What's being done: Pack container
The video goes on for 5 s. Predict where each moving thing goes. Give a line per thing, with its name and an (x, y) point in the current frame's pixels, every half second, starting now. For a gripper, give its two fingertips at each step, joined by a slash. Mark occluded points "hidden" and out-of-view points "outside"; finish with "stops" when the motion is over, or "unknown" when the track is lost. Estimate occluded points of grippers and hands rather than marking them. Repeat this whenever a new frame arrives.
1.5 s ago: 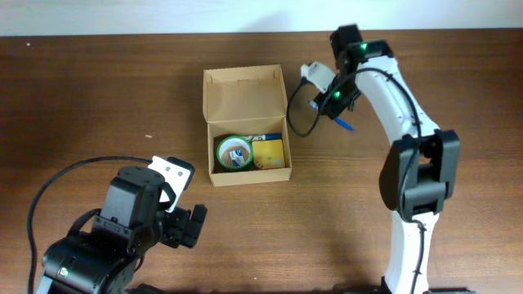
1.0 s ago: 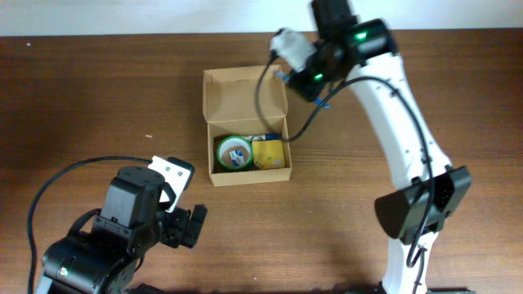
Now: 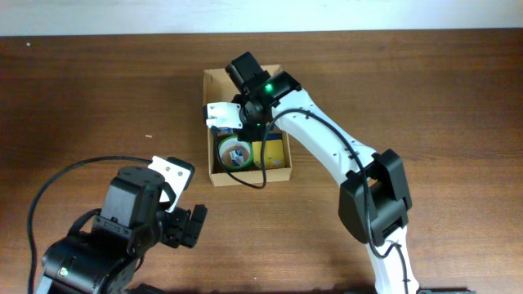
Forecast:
robot's left gripper: (155, 190)/(202, 209) (155, 190)/(202, 209) (155, 190)/(202, 209) (155, 190)/(202, 209) (154, 194)/(201, 213) (167, 171)/(213, 191) (177, 115)/(222, 126) (159, 68)/(200, 69) (174, 63)/(198, 63) (171, 68)/(171, 68) (188, 79)/(188, 79)
robot's right gripper: (236, 130)/(236, 130) (238, 136)/(237, 125) (244, 134)/(244, 133) (253, 108)/(253, 108) (314, 87)/(314, 87) (320, 92)/(320, 92) (320, 93)/(320, 93) (320, 91)/(320, 91) (319, 86)/(319, 86) (313, 93)/(313, 93) (305, 89)/(305, 89)

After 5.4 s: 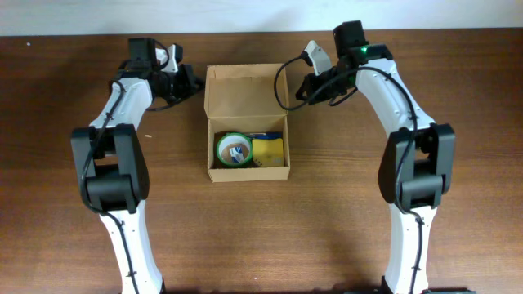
cardboard box with hinged lid: (247, 123) (247, 118) (248, 122) (247, 135) (245, 147) stops
robot's left gripper: (207, 84)/(207, 84) (222, 84)/(222, 84) (226, 72)/(226, 72) (221, 66)/(221, 66) (215, 101)/(215, 101) (208, 107)/(208, 107) (221, 140)/(221, 140) (225, 154)/(225, 154) (225, 158)/(225, 158) (199, 157)/(199, 157) (160, 163)/(205, 178)
robot's right gripper: (297, 96)/(297, 96) (284, 97)/(284, 97) (279, 94)/(279, 94) (280, 85)/(280, 85) (274, 132)/(274, 132) (289, 131)/(289, 131) (275, 152)/(275, 152) (273, 168)/(273, 168) (277, 173)/(277, 173) (292, 136)/(292, 136) (294, 156)/(324, 126)

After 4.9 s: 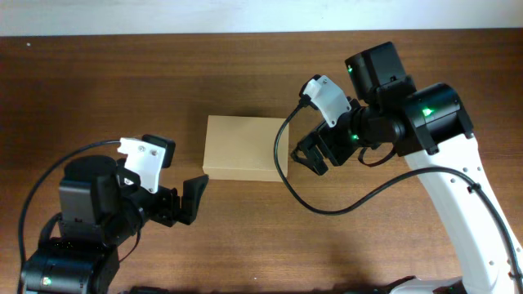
robot's left gripper: (160, 163)/(206, 178) (160, 163)/(206, 178) (138, 174)/(189, 188) (143, 187)/(190, 196) (153, 190)/(195, 196) stops
robot's right gripper: (293, 156)/(323, 127) (295, 155)/(325, 126) (295, 155)/(325, 126) (295, 155)/(326, 126) (295, 155)/(326, 126) (295, 155)/(326, 126) (296, 156)/(327, 127) (302, 157)/(333, 118) (317, 216)/(345, 180) (316, 226)/(346, 194) (317, 222)/(349, 195)

